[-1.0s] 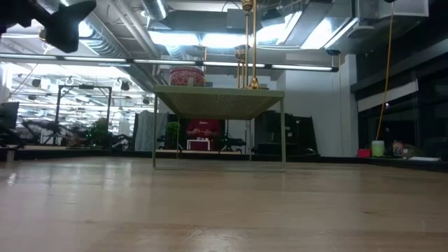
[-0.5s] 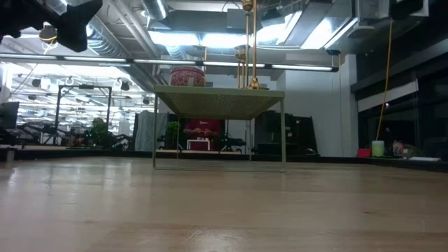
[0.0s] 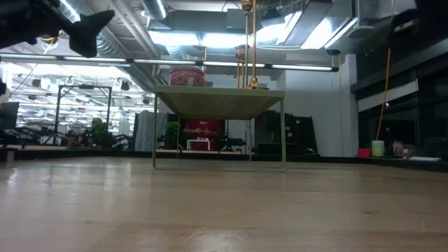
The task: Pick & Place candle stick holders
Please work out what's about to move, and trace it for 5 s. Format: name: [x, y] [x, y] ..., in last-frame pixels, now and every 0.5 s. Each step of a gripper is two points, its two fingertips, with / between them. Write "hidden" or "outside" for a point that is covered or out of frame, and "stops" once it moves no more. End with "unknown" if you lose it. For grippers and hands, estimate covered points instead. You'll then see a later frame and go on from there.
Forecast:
robot's left gripper: [114, 12]/outside [120, 28]/outside [126, 41]/[110, 12] [124, 60]/[109, 31] [124, 55]/[108, 32] [123, 69]/[108, 45] stops
robot's right gripper: outside [393, 35]/[392, 35] [379, 58]/[378, 59] [373, 70]/[372, 71] [371, 59]/[370, 60] [372, 66]/[371, 66] stops

